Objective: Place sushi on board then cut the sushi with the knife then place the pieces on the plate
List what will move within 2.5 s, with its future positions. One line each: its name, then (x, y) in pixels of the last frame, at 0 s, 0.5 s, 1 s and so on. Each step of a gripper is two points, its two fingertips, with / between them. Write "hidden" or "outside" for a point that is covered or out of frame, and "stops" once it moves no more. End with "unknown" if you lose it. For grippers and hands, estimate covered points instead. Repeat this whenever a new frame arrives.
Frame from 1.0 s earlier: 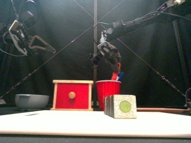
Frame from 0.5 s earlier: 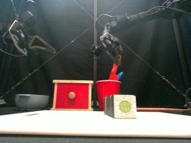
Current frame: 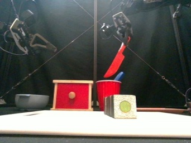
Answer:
red plastic knife: (117, 60) (118, 43) (116, 50) (113, 57) (110, 63) (109, 65)
left gripper: (56, 50)/(55, 51) (59, 41)/(58, 43) (66, 40)/(65, 47) (72, 38)/(72, 51) (80, 47)/(79, 60) (87, 64)/(84, 74)
right gripper: (126, 45)/(127, 44) (133, 33)/(135, 31) (133, 43)/(135, 42) (133, 53)/(134, 53) (132, 60)/(134, 60) (132, 62)/(134, 63)

